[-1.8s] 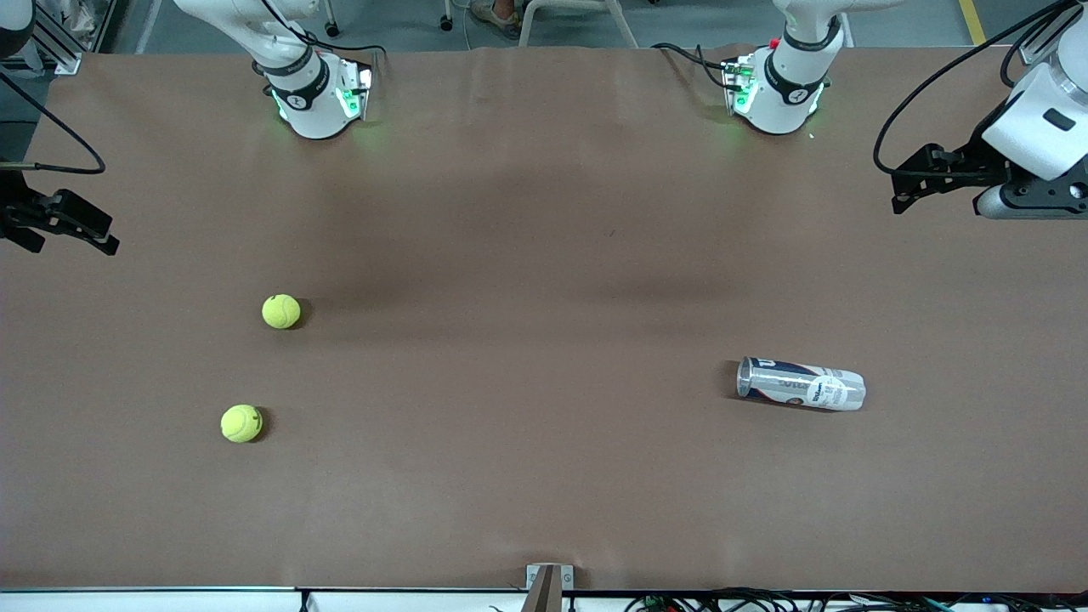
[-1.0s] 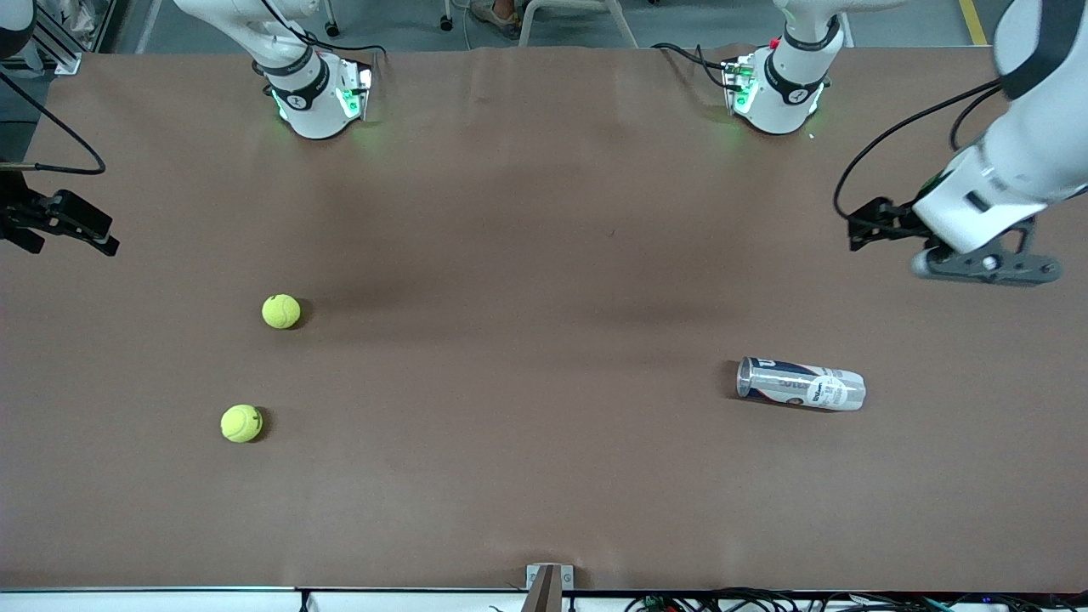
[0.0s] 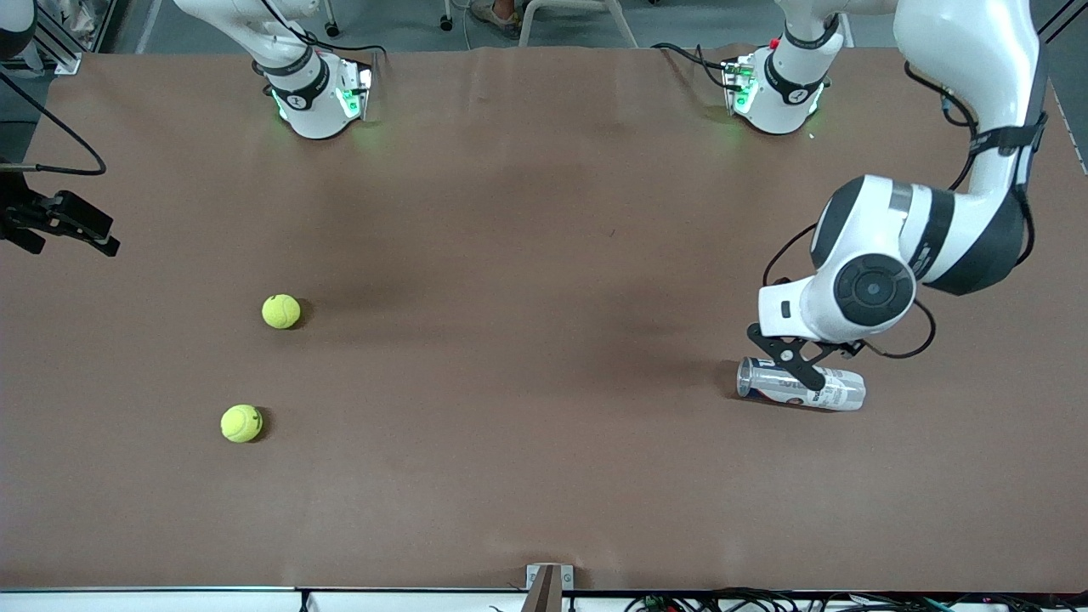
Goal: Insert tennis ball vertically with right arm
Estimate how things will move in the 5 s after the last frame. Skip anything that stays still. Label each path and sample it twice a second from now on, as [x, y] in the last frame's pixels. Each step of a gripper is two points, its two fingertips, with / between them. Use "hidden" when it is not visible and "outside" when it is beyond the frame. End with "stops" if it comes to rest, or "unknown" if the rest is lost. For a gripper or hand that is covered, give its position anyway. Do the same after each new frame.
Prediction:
clear tennis ball can: [801, 384] [801, 384] [801, 384] [801, 384] [801, 384] [801, 386] [801, 390] [800, 393] [797, 392] [793, 391] [758, 385]
robot's left gripper: [783, 305]/[827, 340] [797, 327]/[820, 373] [812, 338]/[827, 385] [815, 352]/[822, 398] [816, 362]/[816, 407] [813, 367]/[812, 411] [817, 369]/[815, 411] [819, 371]/[819, 412] [818, 370]/[818, 409] [818, 374]/[818, 407] [790, 380]/[791, 415]
robot's right gripper: [44, 248]/[113, 250] [44, 248]/[113, 251] [45, 248]/[113, 251] [59, 258]/[126, 260] [122, 287]/[182, 287] [173, 303]/[225, 303] [215, 303]/[261, 303] [233, 312]/[276, 312] [239, 312]/[281, 313] [244, 311]/[286, 312] [248, 310]/[290, 311]

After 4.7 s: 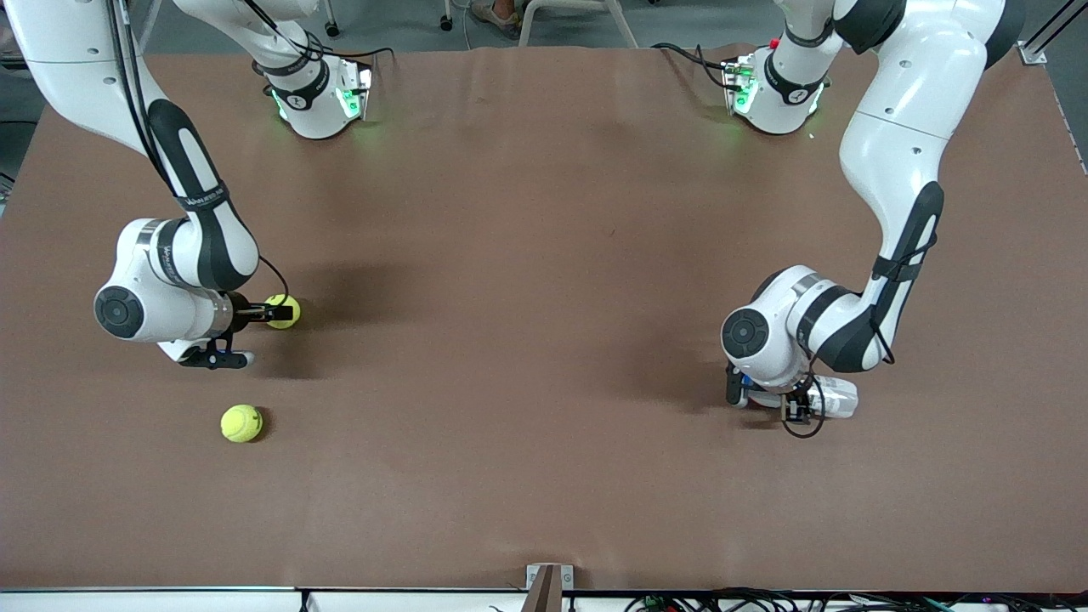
clear tennis ball can: [792, 391] [736, 381] [681, 371] [597, 371] [551, 359] [514, 325] [504, 312] [500, 305] stops
yellow tennis ball: [280, 311] [279, 311] [277, 311] [275, 306] [270, 311] [340, 312] [393, 294] [439, 284] [464, 288] [473, 292] [474, 283]
robot's left gripper: [812, 376]/[811, 409] [777, 381]/[777, 416] [704, 366]/[707, 401] [612, 370]/[616, 404] [553, 360]/[561, 391] [511, 321]/[521, 352] [501, 309]/[511, 340] [493, 300]/[504, 331] stops
robot's right gripper: [246, 311]/[287, 312] [250, 310]/[290, 311] [259, 310]/[286, 311] [258, 306]/[285, 306] [250, 313]/[280, 311] [325, 317]/[350, 312] [377, 299]/[400, 291] [424, 287]/[449, 279] [447, 291]/[473, 284] [455, 297]/[481, 290] [457, 286]/[483, 280]

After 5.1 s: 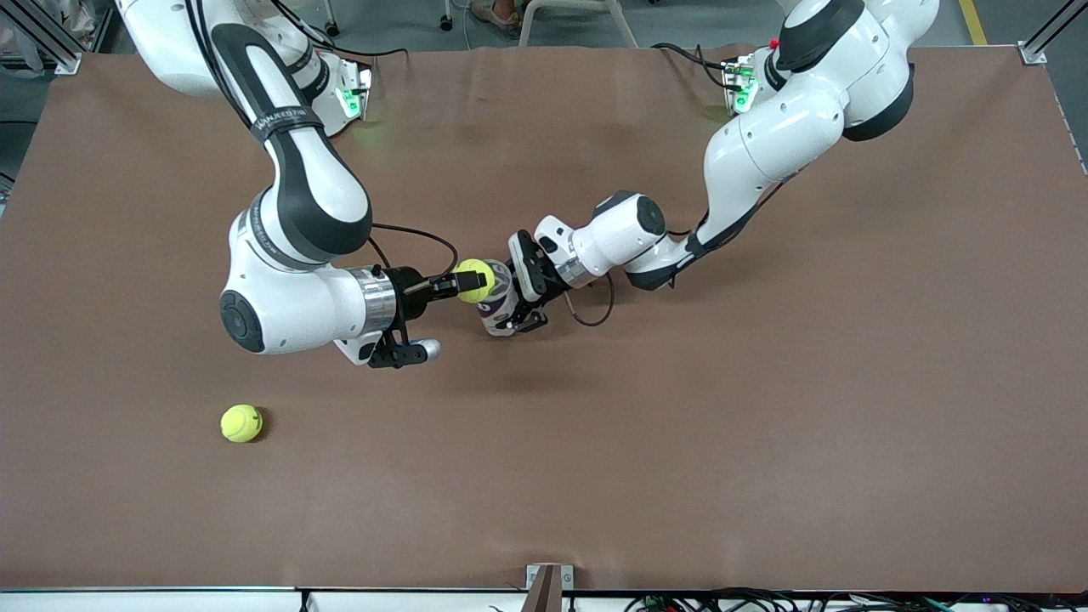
yellow tennis ball: [474, 280] [478, 278] [481, 276] [486, 283] [490, 289] [495, 300] [501, 316] stops
yellow tennis ball: [241, 423] [241, 423] [241, 423] [241, 423] [241, 423] [241, 423] [241, 423] [241, 423] [247, 419] [266, 404] [303, 373]
robot's right gripper: [457, 284]/[483, 278] [469, 276]/[496, 269] [463, 279]/[490, 272] [451, 279]/[494, 274] [290, 353]/[334, 353] [216, 418]/[263, 418] [194, 424]/[242, 424] [205, 422]/[251, 422] [214, 427]/[251, 427] [229, 426]/[259, 425] [283, 373]/[310, 374]

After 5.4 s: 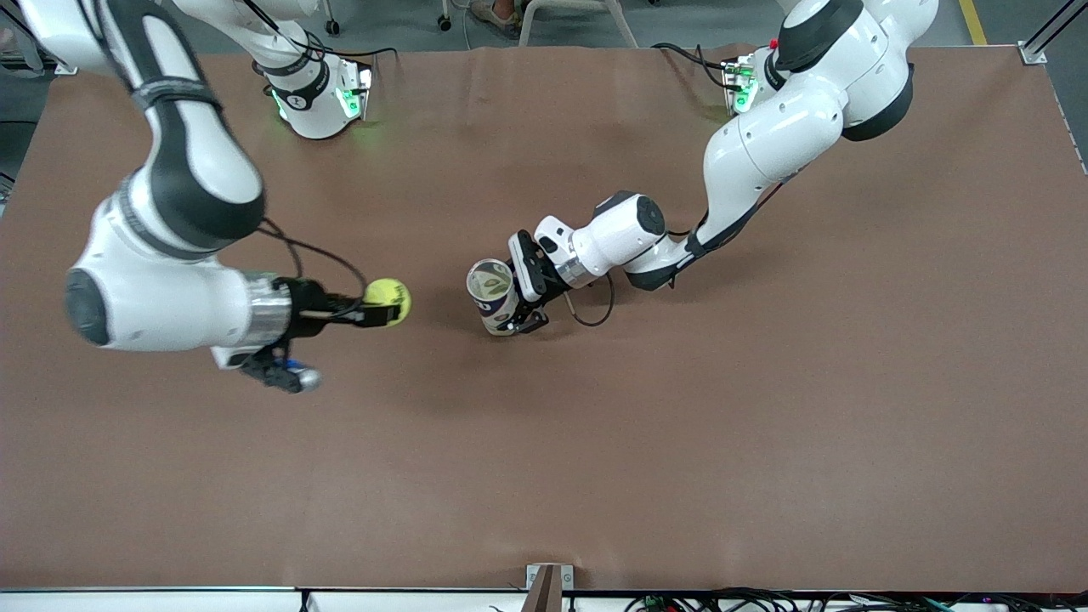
yellow tennis ball: [388, 303] [465, 280] [478, 276] [487, 285] [495, 297] [495, 297] [496, 297] [496, 297] [498, 301] stops
robot's left gripper: [492, 295]/[501, 327] [493, 295]/[501, 328] [493, 295]/[501, 328] [493, 294]/[501, 327] [494, 295]/[502, 328] [494, 295]/[502, 328] [494, 295]/[503, 329] [495, 296]/[504, 330] [505, 296]/[515, 336] [549, 316]/[561, 358] [621, 322]/[645, 363]
robot's right gripper: [369, 305]/[396, 312] [450, 282]/[479, 290] [462, 279]/[491, 287] [465, 277]/[494, 285] [454, 274]/[499, 285] [405, 300]/[452, 314] [234, 321]/[285, 332] [135, 311]/[192, 318] [17, 286]/[89, 289] outside/[70, 283] [21, 272]/[90, 274]

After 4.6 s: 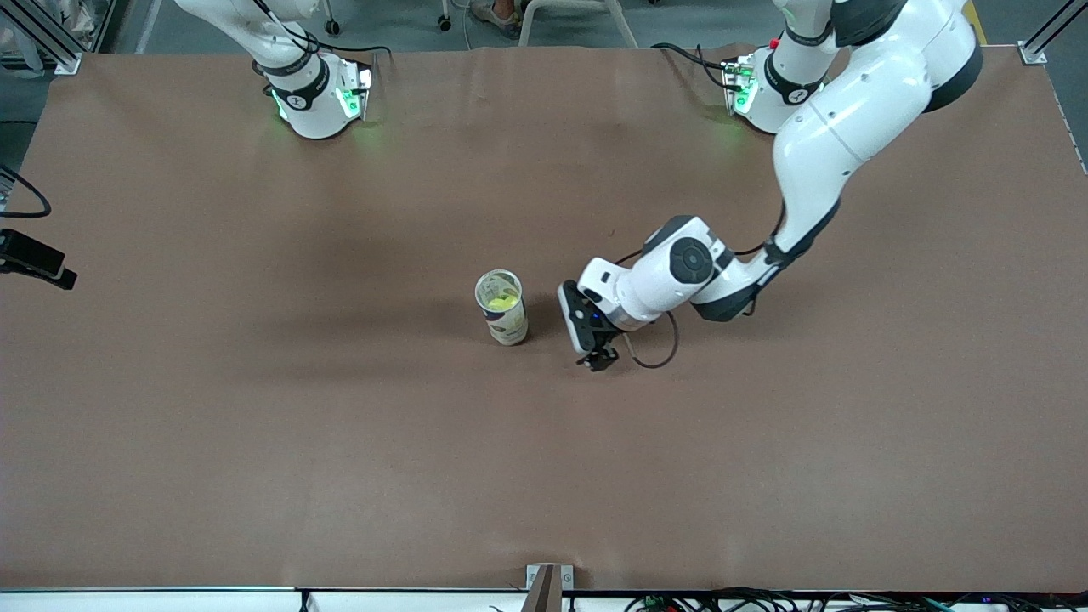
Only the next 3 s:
robot's left gripper: [566, 318]/[579, 360] [629, 322]/[661, 360] [688, 338]/[741, 354] [774, 345]/[838, 349] [847, 281]/[922, 281] [896, 234]/[973, 236] [882, 212]/[956, 212]
robot's right gripper: outside/[71, 282] [27, 264]/[95, 266] [37, 251]/[103, 253] stops

